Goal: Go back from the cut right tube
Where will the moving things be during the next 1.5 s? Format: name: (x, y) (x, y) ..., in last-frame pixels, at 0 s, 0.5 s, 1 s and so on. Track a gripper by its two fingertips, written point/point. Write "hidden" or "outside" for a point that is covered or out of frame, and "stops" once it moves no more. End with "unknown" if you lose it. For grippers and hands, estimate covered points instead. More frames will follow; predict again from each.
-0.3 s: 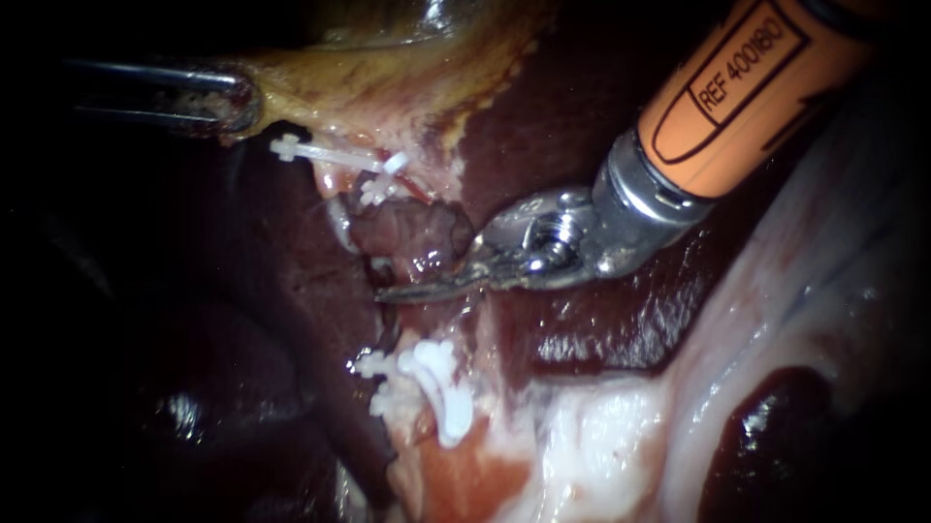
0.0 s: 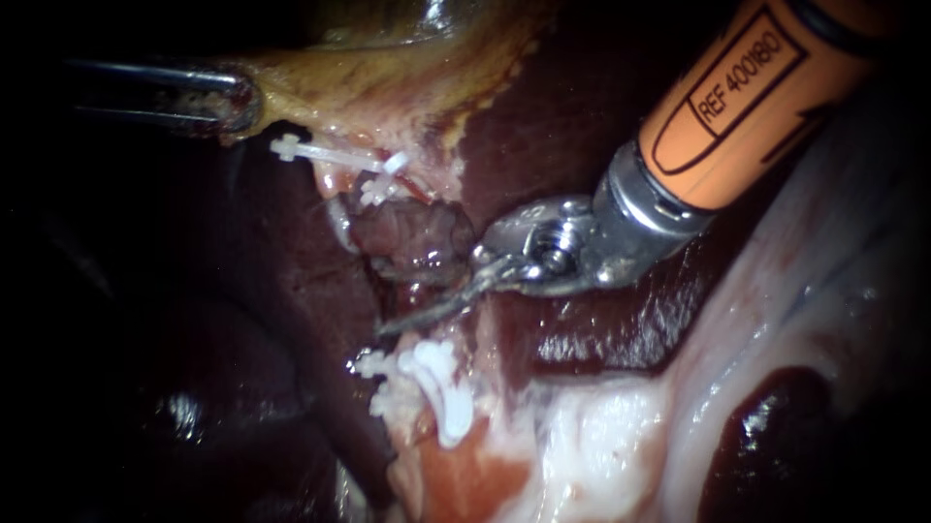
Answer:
right gripper: (378, 328)/(377, 334) (390, 281)/(388, 349) (470, 248)/(476, 333) (549, 243)/(559, 328)

